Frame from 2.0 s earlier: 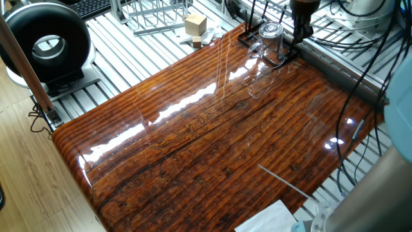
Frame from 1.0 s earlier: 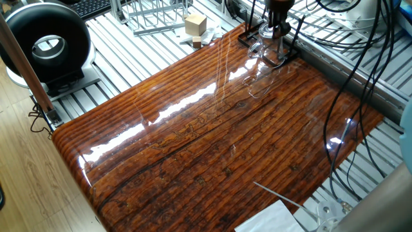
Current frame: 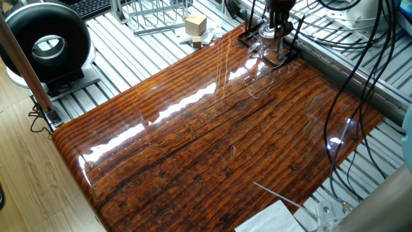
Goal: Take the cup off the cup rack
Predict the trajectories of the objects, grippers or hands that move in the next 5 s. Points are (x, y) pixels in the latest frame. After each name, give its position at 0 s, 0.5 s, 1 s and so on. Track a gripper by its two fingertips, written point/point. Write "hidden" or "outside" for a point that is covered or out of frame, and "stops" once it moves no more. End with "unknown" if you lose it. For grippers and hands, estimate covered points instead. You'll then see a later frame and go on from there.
gripper: (276, 40)/(271, 29) (275, 39)/(269, 28) (270, 38)/(264, 26) (268, 37)/(262, 25) (257, 38)/(252, 26) (249, 40)/(243, 29) (243, 42)/(238, 32) (243, 47)/(237, 37) (246, 51)/(239, 39) (247, 53)/(240, 42) (250, 54)/(243, 43)

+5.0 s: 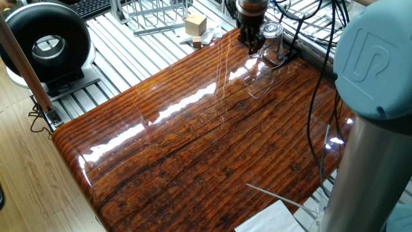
clear plastic mug: (269, 44) (269, 44) (270, 44) (271, 44) (273, 42) (276, 35) (277, 32) (278, 27) (278, 22) stops
gripper: (250, 54)/(243, 43) (252, 55)/(245, 44) (252, 53)/(249, 49) (252, 50)/(252, 50) (254, 48)/(254, 48) (255, 42)/(255, 42) (256, 38)/(256, 38) (257, 34)/(257, 34) (257, 28)/(257, 28) (258, 23)/(258, 23) (257, 22)/(257, 22)

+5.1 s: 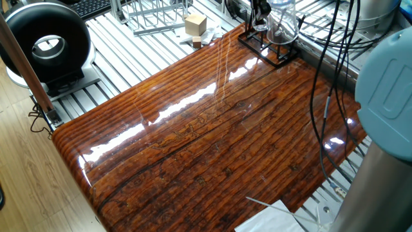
clear plastic mug: (279, 19) (273, 29) (262, 41) (244, 53) (225, 64) (215, 68) (203, 74) (198, 80) (196, 88) (190, 96) (183, 102)
gripper: (256, 22)/(256, 22) (249, 31)/(248, 30) (236, 40)/(236, 40) (218, 48)/(218, 48) (203, 54)/(203, 54) (192, 58)/(192, 57) (183, 61)/(183, 61) (179, 65)/(179, 65) (178, 75)/(178, 75) (171, 83)/(171, 82) (165, 86)/(166, 86)

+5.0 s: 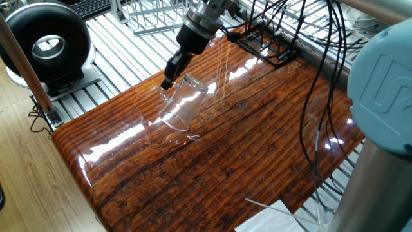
clear plastic mug: (183, 102) (177, 105) (173, 107) (172, 108) (171, 108) (169, 106) (167, 106) (167, 106) (164, 106) (159, 107) (158, 108)
gripper: (166, 86)/(166, 85) (161, 88)/(161, 88) (157, 91)/(158, 91) (156, 92)/(157, 91) (155, 92)/(156, 91) (152, 91)/(153, 89) (150, 90)/(152, 88) (150, 90)/(152, 87) (150, 91)/(152, 86) (153, 91)/(155, 86) (173, 82)/(174, 75)

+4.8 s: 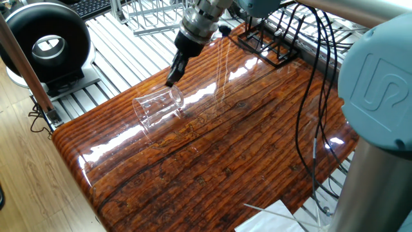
gripper: (167, 86)/(168, 80) (181, 72)/(182, 65) (195, 58)/(196, 49) (206, 46)/(207, 37) (204, 49)/(207, 42) (201, 55)/(205, 49) (206, 49)/(209, 42) (206, 43)/(208, 37) (198, 49)/(200, 45) (187, 54)/(190, 52) (198, 49)/(200, 47)

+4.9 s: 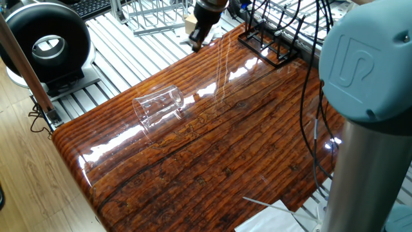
gripper: (193, 52)/(196, 49) (203, 46)/(205, 44) (207, 43)/(208, 41) (207, 40)/(208, 39) (208, 40)/(209, 38) (211, 41)/(212, 39) (216, 39)/(217, 37) (223, 37)/(224, 35) (209, 46)/(210, 45) (201, 58)/(203, 56) (201, 59)/(203, 58)

